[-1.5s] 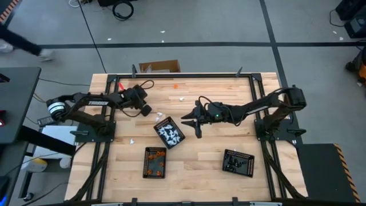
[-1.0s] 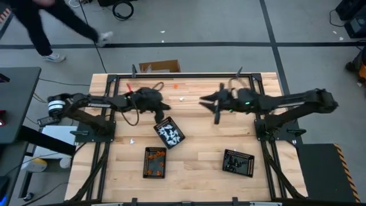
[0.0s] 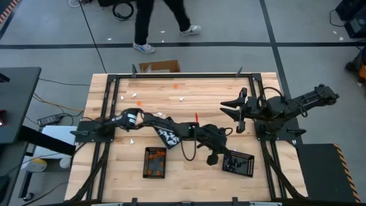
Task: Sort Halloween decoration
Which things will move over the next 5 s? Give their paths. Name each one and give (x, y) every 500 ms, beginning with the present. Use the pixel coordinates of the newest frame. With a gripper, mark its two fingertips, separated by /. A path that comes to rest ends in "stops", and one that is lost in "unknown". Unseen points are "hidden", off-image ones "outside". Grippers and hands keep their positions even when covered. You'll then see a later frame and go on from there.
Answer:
robot's left gripper: (230, 154)/(230, 154) (234, 156)/(232, 160) (227, 149)/(224, 155) (196, 119)/(196, 125) (158, 103)/(160, 108) (144, 96)/(147, 101) (143, 101)/(146, 105) stops
robot's right gripper: (220, 108)/(221, 103) (225, 109)/(226, 104) (224, 109)/(225, 105) (225, 105)/(227, 101) (212, 98)/(215, 94) (191, 95)/(193, 92) (195, 92)/(197, 89) (202, 92)/(206, 88) (183, 98)/(186, 92) (179, 102)/(181, 95) (183, 97)/(186, 92)

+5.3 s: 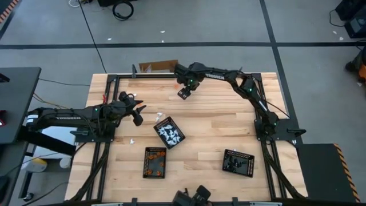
robot's left gripper: (143, 101)/(146, 105) (144, 101)/(147, 105) (145, 102)/(147, 107) (145, 102)/(147, 107) (145, 102)/(147, 107) (145, 103)/(147, 107) (147, 109)/(149, 114) (146, 109)/(148, 113) (144, 110)/(146, 114) (139, 103)/(143, 106) (134, 98)/(139, 101)
robot's right gripper: (186, 95)/(191, 91) (185, 99)/(190, 95) (185, 99)/(189, 95) (185, 98)/(188, 95) (185, 97)/(187, 95) (174, 118)/(175, 115) (168, 133)/(169, 129) (169, 110)/(171, 104) (171, 101)/(173, 97) (178, 96)/(179, 92) (177, 101)/(178, 96)

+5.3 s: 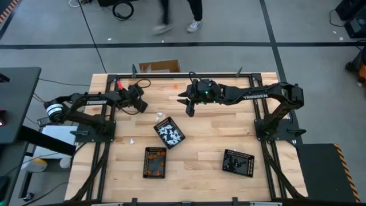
robot's left gripper: (134, 97)/(140, 101) (133, 100)/(139, 104) (136, 103)/(140, 106) (137, 103)/(140, 105) (148, 106)/(150, 109) (164, 123)/(164, 126) (158, 155)/(157, 159) (145, 148)/(145, 156) (132, 137)/(132, 144) stops
robot's right gripper: (177, 100)/(178, 96) (177, 100)/(178, 95) (176, 102)/(177, 97) (176, 102)/(177, 97) (180, 99)/(181, 94) (197, 91)/(199, 87) (202, 87)/(205, 83) stops

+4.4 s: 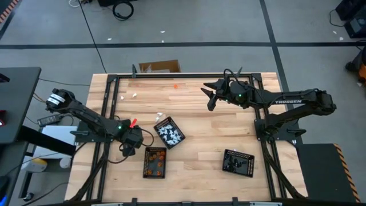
robot's left gripper: (131, 137)/(132, 143) (131, 138)/(132, 145) (132, 140)/(133, 143) (135, 139)/(136, 142) (142, 137)/(143, 144) (144, 136)/(145, 144) (146, 136)/(147, 144) (149, 136)/(149, 144) (149, 138)/(149, 143) (147, 137)/(147, 140) (147, 135)/(147, 137)

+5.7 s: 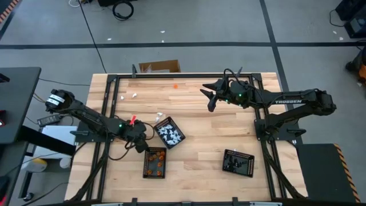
robot's left gripper: (140, 136)/(143, 140) (140, 136)/(142, 139) (140, 136)/(141, 136) (142, 133)/(142, 133) (145, 128)/(147, 131) (144, 124)/(149, 130) (144, 127)/(148, 131) (143, 129)/(144, 130) (143, 129)/(143, 129) (140, 127)/(141, 128) (136, 128)/(139, 133)

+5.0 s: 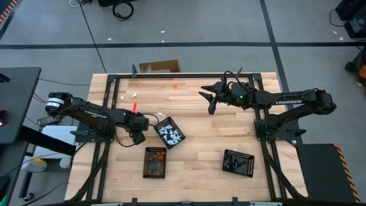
robot's left gripper: (136, 128)/(139, 133) (137, 131)/(138, 131) (139, 130)/(139, 130) (156, 122)/(156, 122) (169, 124)/(170, 128) (150, 97)/(154, 102) (134, 90)/(139, 92) (133, 95)/(137, 97) (132, 96)/(137, 98) (135, 98)/(136, 98) (138, 97)/(138, 97)

